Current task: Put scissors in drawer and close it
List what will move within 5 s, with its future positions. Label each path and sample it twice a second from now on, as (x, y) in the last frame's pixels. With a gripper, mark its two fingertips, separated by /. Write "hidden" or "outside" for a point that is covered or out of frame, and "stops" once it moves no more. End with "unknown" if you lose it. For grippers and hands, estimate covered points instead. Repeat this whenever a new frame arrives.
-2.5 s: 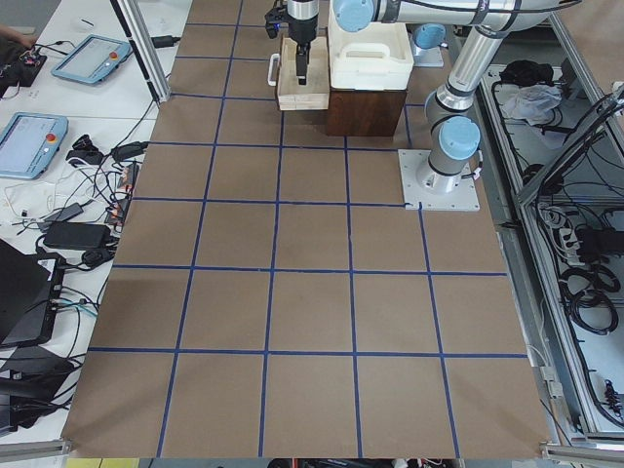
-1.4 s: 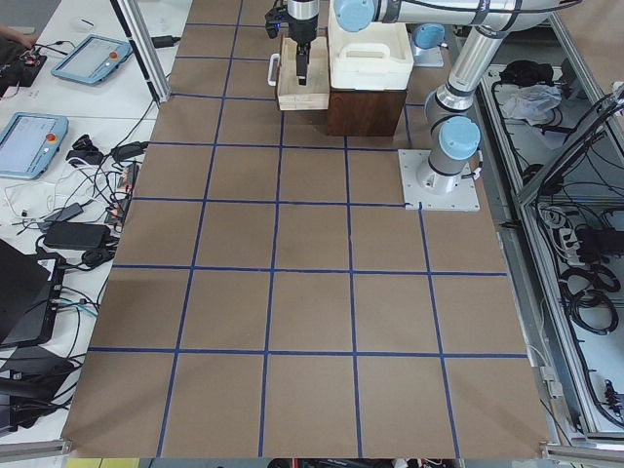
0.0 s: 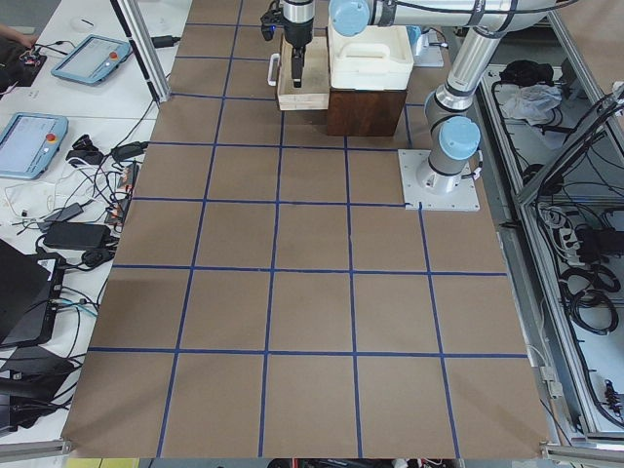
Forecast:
robot's right gripper: outside outside outside outside (314, 7)/(297, 6) (317, 10)/(299, 10) (318, 11)/(301, 12) (317, 12)/(303, 13) (316, 14)/(304, 15) (313, 14)/(306, 14) (312, 10)/(305, 10)

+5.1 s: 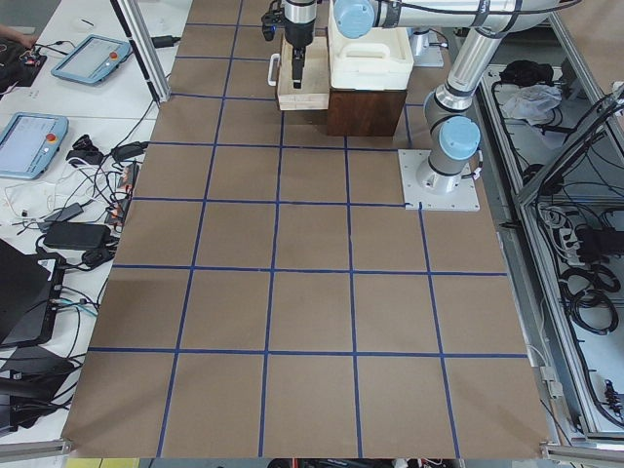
orange-handled scissors: hidden hidden hidden hidden hidden hidden (302, 51) (301, 64) (302, 69) (303, 74) (303, 75)
robot's right gripper: (312, 9)/(305, 9) outside outside outside outside (300, 6)/(291, 5) (305, 44)/(295, 44) (305, 58)/(296, 59) (309, 65)/(300, 66) (312, 68)/(303, 69) (312, 69)/(303, 70)

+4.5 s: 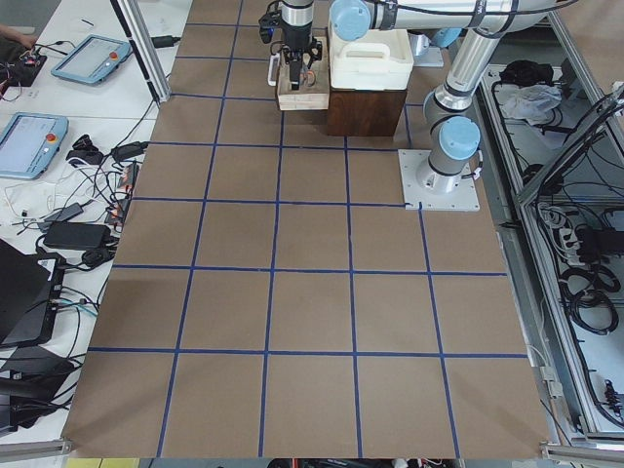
robot's left gripper: (295, 91)/(297, 71) (294, 91)/(296, 72) (294, 92)/(296, 73) (294, 92)/(296, 73) (294, 93)/(295, 74) (281, 92)/(281, 73) (264, 89)/(264, 70) (253, 91)/(255, 73) (250, 91)/(252, 75) (252, 94)/(251, 77) (259, 96)/(256, 79)
robot's right gripper: (312, 68)/(303, 69) (312, 69)/(303, 70) (313, 70)/(301, 70) (317, 63)/(293, 64) (305, 36)/(280, 30) outside outside outside stops

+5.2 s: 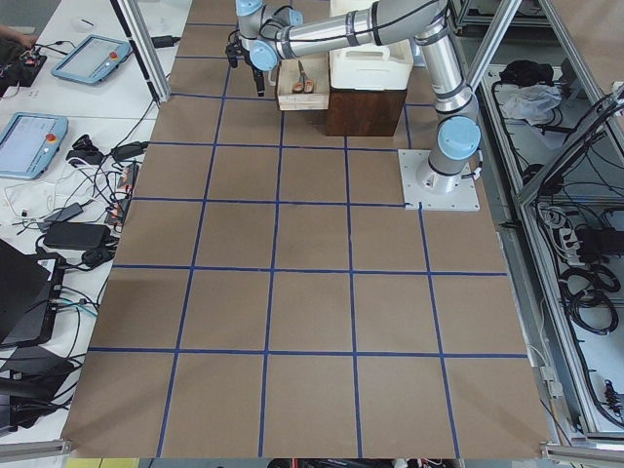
orange-handled scissors: (303, 79) (303, 79) (303, 79) (305, 79) (308, 79) (311, 78) (316, 78) (320, 78) (325, 78) hidden hidden
wooden drawer with white handle: (302, 74) (302, 74) (302, 74) (304, 74) (308, 74) (312, 73) (317, 73) (322, 73) (327, 73) (333, 73) (340, 73)
robot's left gripper: (261, 96)/(258, 80) (267, 96)/(263, 81) (270, 95)/(266, 79) (273, 92)/(269, 77) (277, 89)/(273, 74) (282, 88)/(277, 73) (285, 88)/(280, 74) (289, 89)/(285, 75) (295, 89)/(290, 75) (301, 87)/(297, 73) (308, 87)/(304, 73)

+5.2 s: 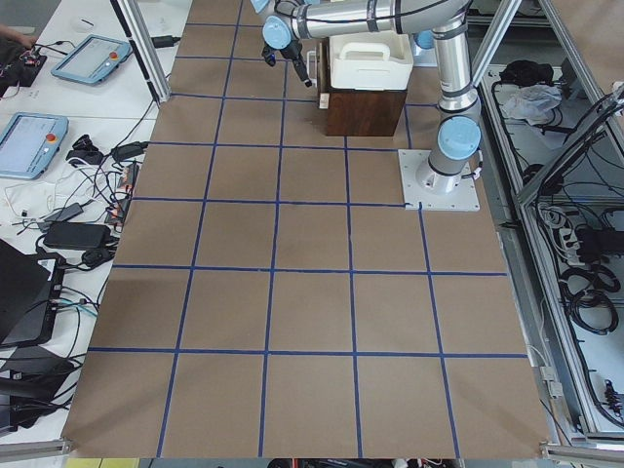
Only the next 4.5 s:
robot's left gripper: (310, 86)/(306, 73) (314, 86)/(310, 73) (317, 84)/(313, 71) (319, 84)/(314, 71) (308, 82)/(304, 68) (280, 77)/(276, 59) (259, 81)/(259, 61) (261, 77)/(262, 56) (272, 76)/(273, 55) (272, 79)/(273, 58)

